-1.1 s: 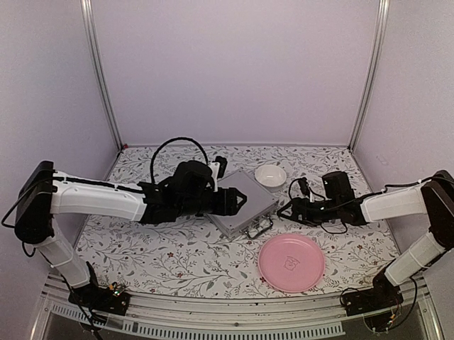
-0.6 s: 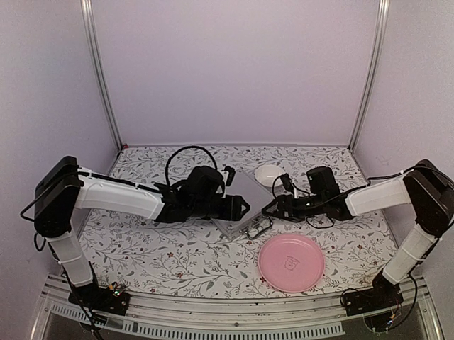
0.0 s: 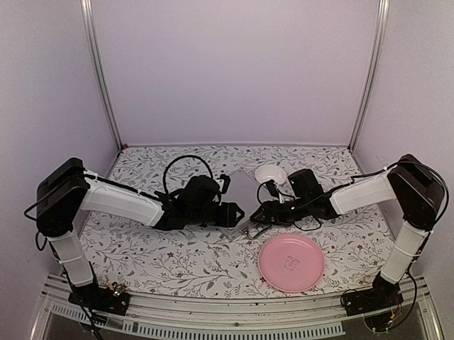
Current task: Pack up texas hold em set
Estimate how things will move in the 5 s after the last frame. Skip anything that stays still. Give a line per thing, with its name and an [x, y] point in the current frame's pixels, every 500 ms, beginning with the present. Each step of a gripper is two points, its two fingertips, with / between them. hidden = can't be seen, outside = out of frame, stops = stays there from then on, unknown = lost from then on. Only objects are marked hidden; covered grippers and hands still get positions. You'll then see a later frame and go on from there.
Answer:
robot's left gripper: [229, 214]/[243, 214] [226, 215]/[239, 215] [226, 215]/[239, 215] [226, 215]/[239, 215] [226, 215]/[239, 215] [225, 216]/[238, 216] [222, 216]/[235, 217] stops
robot's right gripper: [251, 219]/[265, 221] [249, 223]/[263, 225] [247, 223]/[260, 226] [246, 222]/[259, 226] [244, 219]/[258, 223] [249, 213]/[261, 216] [261, 226]/[263, 226] [261, 228]/[262, 228] [259, 227]/[260, 227] stops

